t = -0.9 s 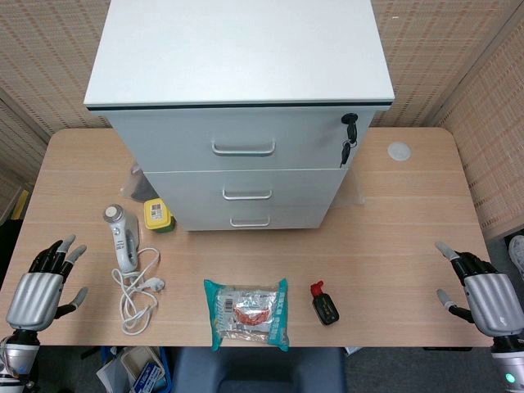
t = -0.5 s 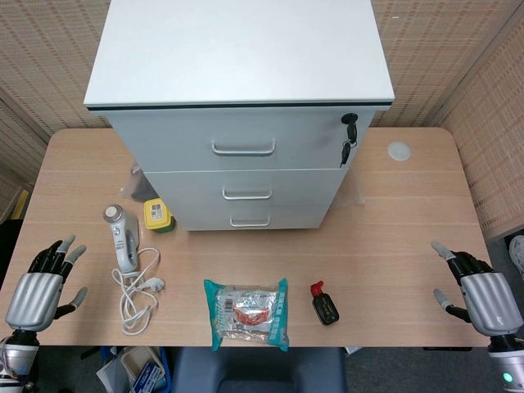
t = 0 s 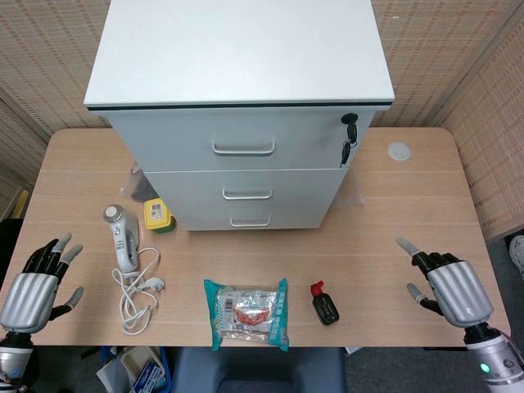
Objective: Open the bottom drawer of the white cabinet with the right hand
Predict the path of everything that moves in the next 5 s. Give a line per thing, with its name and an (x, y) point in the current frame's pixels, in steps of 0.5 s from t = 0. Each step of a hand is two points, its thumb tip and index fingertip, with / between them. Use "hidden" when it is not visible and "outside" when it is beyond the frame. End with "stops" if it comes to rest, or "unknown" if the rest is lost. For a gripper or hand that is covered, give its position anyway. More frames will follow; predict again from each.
white cabinet drawer with handle: (250, 218) (250, 218) (250, 218) (250, 218) (250, 218) (250, 218) (250, 223) (250, 230) (250, 238) (250, 246) (250, 251)
right robot hand: (409, 285)/(399, 239) (353, 269)/(332, 234) (315, 262)/(290, 229) (291, 257)/(265, 226) (284, 254)/(258, 224) (282, 252)/(256, 223) (282, 262)/(257, 232) (282, 274)/(256, 246) (283, 287)/(256, 261) (283, 304)/(254, 279) (286, 317)/(253, 291)

